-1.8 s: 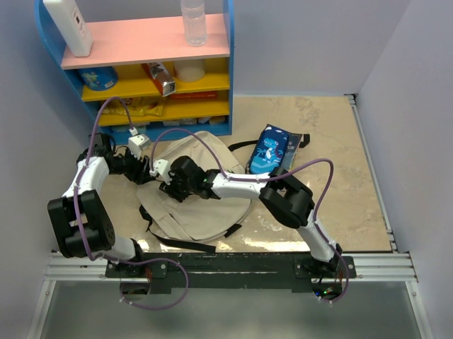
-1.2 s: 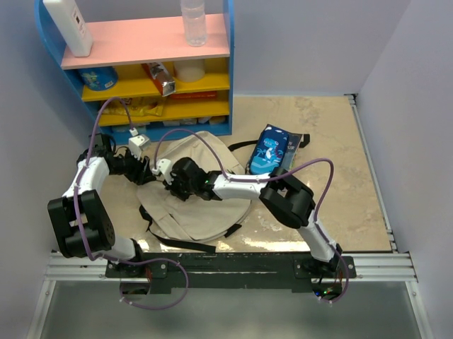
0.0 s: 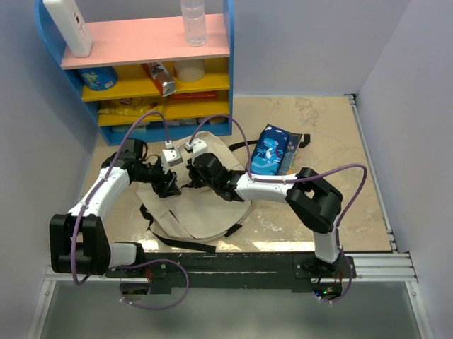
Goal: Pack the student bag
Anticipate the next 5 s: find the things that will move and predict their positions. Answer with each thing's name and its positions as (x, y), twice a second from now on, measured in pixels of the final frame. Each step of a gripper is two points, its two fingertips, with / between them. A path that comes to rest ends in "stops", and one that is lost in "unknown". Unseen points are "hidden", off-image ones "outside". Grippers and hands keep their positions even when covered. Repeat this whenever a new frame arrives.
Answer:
robot's left gripper: (176, 181)/(181, 192) (179, 177)/(184, 188) (185, 185)/(185, 185) (181, 185)/(181, 185) (179, 185)/(179, 185) (175, 182)/(178, 188) (199, 170)/(203, 180) (205, 169)/(206, 171) (203, 164)/(208, 174) (206, 166)/(212, 177) (211, 174)/(213, 179)
robot's right gripper: (191, 173)/(191, 173) (192, 171)/(192, 171) (195, 169)/(195, 169) (209, 160)/(209, 160) (224, 150)/(224, 150) (228, 140)/(246, 137) (235, 159)/(246, 156) (235, 165)/(246, 162) (232, 168)/(245, 164) (232, 176)/(243, 172) (230, 178)/(240, 173)

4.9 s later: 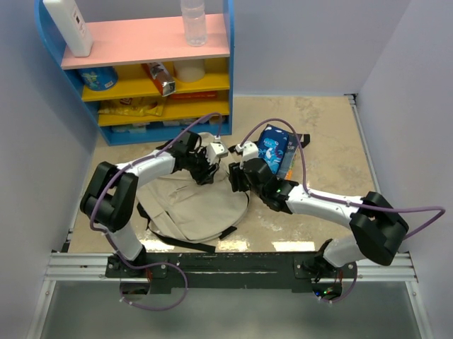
beige backpack: (193, 189) (188, 191) (184, 193) (181, 195) (180, 195) (180, 195) (180, 196) (179, 197) (178, 198) (179, 197) (181, 190)
robot's left gripper: (208, 172)/(213, 181) (209, 175)/(209, 176) (199, 179)/(200, 180) (198, 181)/(198, 182) (197, 182)/(198, 182) (198, 181)/(198, 181) (196, 181)/(197, 181) (196, 181)/(196, 182) (195, 182)/(195, 183) (195, 182)/(195, 182) (197, 174)/(197, 174)
robot's right gripper: (229, 178)/(241, 173) (229, 182)/(241, 177) (216, 180)/(225, 174) (212, 179)/(218, 174) (213, 187)/(224, 179) (215, 188)/(226, 180) (212, 184)/(219, 179) (212, 184)/(216, 181) (211, 185)/(212, 183) (214, 183)/(214, 183) (223, 188)/(223, 188)

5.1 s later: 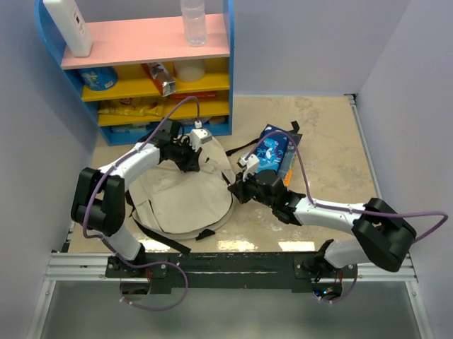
beige backpack: (182, 187) (184, 186) (187, 185) (191, 183) (194, 182) (197, 181) (195, 182) (195, 184) (190, 186) (178, 191) (178, 191)
robot's left gripper: (198, 168)/(199, 168) (198, 164)/(199, 165) (201, 162)/(202, 162) (208, 160)/(208, 161) (209, 160)/(209, 161) (214, 156)/(215, 157) (187, 147)/(204, 155) (158, 130)/(175, 145) (160, 146)/(163, 149) (132, 165)/(141, 172) (182, 144)/(189, 161)
robot's right gripper: (228, 188)/(228, 188) (230, 203)/(230, 203) (223, 219)/(223, 219) (192, 215)/(192, 215) (187, 216)/(187, 216) (184, 222)/(184, 222) (203, 223)/(203, 223) (210, 225)/(210, 225) (212, 225)/(212, 225) (214, 221)/(214, 221) (219, 209)/(219, 209)

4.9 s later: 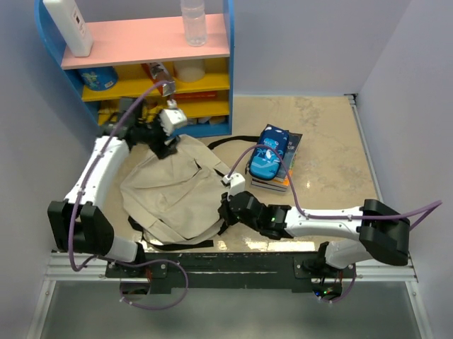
beige backpack: (178, 191) (180, 191) (190, 188) (193, 186) (194, 186) (192, 186) (188, 185) (188, 185) (188, 185) (188, 184) (190, 190)
robot's left gripper: (167, 135)/(176, 151) (207, 165)/(210, 180) (217, 166)/(217, 167) (213, 160)/(213, 160) (208, 154)/(208, 155) (201, 148)/(203, 149) (203, 140)/(213, 150) (226, 172)/(239, 189) (227, 181)/(237, 194) (227, 181)/(228, 181) (221, 192)/(222, 192)
robot's right gripper: (219, 210)/(219, 210) (222, 212)/(222, 212) (223, 212)/(223, 212) (217, 222)/(217, 222) (204, 230)/(204, 229) (207, 229)/(218, 221) (240, 209)/(250, 207) (253, 211)/(264, 211) (253, 212)/(263, 212) (248, 211)/(258, 210) (230, 198)/(240, 198)

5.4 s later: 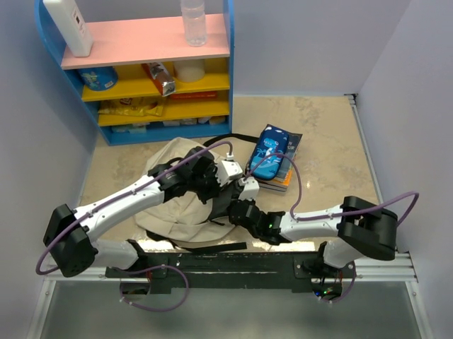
beige backpack: (188, 192) (182, 191) (177, 189) (176, 190) (178, 195) stops
blue patterned pencil case: (269, 153) (269, 153) (269, 153) (269, 153) (269, 153) (268, 154) (270, 155) (273, 156) (276, 157) (277, 157) (277, 161)
robot's left gripper: (218, 194)/(219, 194) (203, 179)/(203, 180) (184, 164)/(184, 164) (183, 184)/(184, 184) stops
robot's right gripper: (227, 208)/(231, 208) (220, 213)/(221, 213) (214, 213)/(214, 213) (218, 213)/(230, 211) (249, 166)/(272, 171) (256, 152)/(282, 156) (254, 148)/(279, 151) (263, 151)/(288, 153) (272, 149)/(297, 155) (270, 157)/(291, 167) (276, 166)/(293, 179)

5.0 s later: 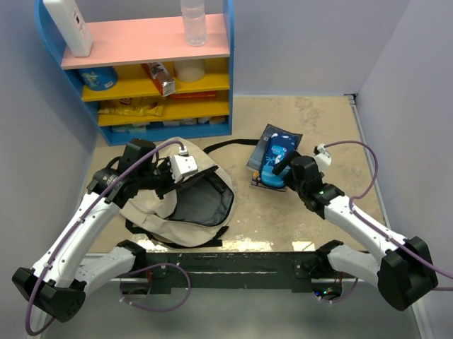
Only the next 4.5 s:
blue patterned pencil case: (277, 162) (275, 165) (276, 169) (273, 168) (252, 179) (231, 198) (211, 207) (210, 183) (212, 178) (211, 185)
robot's left gripper: (182, 184)/(182, 184) (182, 184)/(182, 184) (182, 183)/(183, 183) (182, 183)/(183, 183) (183, 182)/(183, 182) (182, 179)/(182, 180) (185, 180)/(185, 181) (187, 190)/(187, 191) stops
robot's right gripper: (275, 167)/(293, 180) (266, 175)/(281, 189) (263, 175)/(273, 186) (271, 174)/(275, 179) (228, 193)/(235, 192) (224, 214)/(231, 211) (210, 218)/(217, 215) (208, 186)/(216, 184) (216, 178)/(235, 172) (234, 198)/(234, 198)

